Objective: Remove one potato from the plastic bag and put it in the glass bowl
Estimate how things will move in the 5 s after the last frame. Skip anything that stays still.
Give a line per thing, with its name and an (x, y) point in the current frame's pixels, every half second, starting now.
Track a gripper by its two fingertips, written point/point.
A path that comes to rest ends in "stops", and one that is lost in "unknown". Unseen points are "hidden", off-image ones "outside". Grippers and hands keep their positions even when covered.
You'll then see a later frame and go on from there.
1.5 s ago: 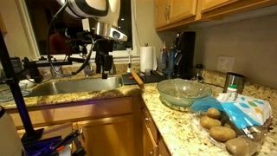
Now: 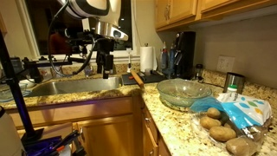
black two-finger gripper: (106, 79)/(100, 73) (113, 78)/(107, 73) (121, 78)/(115, 74) (130, 77)/(125, 74) (149, 76)/(143, 73) (161, 77)/(154, 74) (164, 78)/(158, 75) (176, 84)/(167, 79) (203, 98)/(193, 87) (218, 102)/(207, 87) (220, 105)/(208, 88)

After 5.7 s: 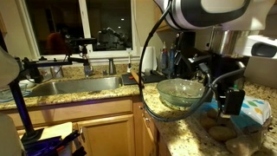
black two-finger gripper: (225, 117)/(208, 101) (228, 127)/(211, 107) (229, 130)/(212, 109) (233, 134)/(216, 113) (239, 139)/(221, 119) (236, 138)/(219, 119) (233, 138)/(217, 120) (236, 141)/(221, 124) (234, 141)/(220, 124) (232, 140)/(218, 123) (230, 140)/(217, 123)

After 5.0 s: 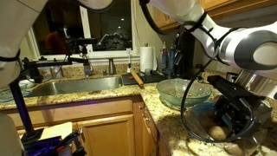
brown oval potato: (220, 133) (221, 133) (221, 133) (221, 134) (222, 135) (219, 133) (216, 130) (212, 126) (213, 121) (214, 111) (213, 102)
black two-finger gripper: (230, 140)/(217, 123) (227, 138)/(217, 123) (226, 138)/(218, 124) (226, 140)/(216, 126) (226, 142)/(215, 128) (224, 140)/(212, 126) (219, 136)/(208, 122) (215, 131)/(205, 119) (218, 124)/(206, 113) (220, 114)/(206, 105) (220, 105)/(206, 97)

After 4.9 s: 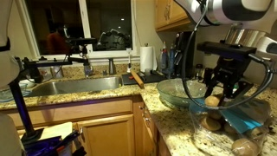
brown oval potato: (214, 103) (209, 97) (201, 91) (194, 87) (191, 87) (196, 90) (196, 92) (192, 94) (187, 93) (177, 92) (178, 95)
black two-finger gripper: (221, 105)/(206, 97) (214, 101)/(200, 93) (208, 93)/(193, 88) (202, 88)/(188, 85) (198, 87)/(185, 85) (203, 90)/(189, 88) (204, 92)/(189, 90) (199, 94)/(185, 92) (201, 94)/(185, 92) (207, 93)/(186, 90) (209, 93)/(187, 90)

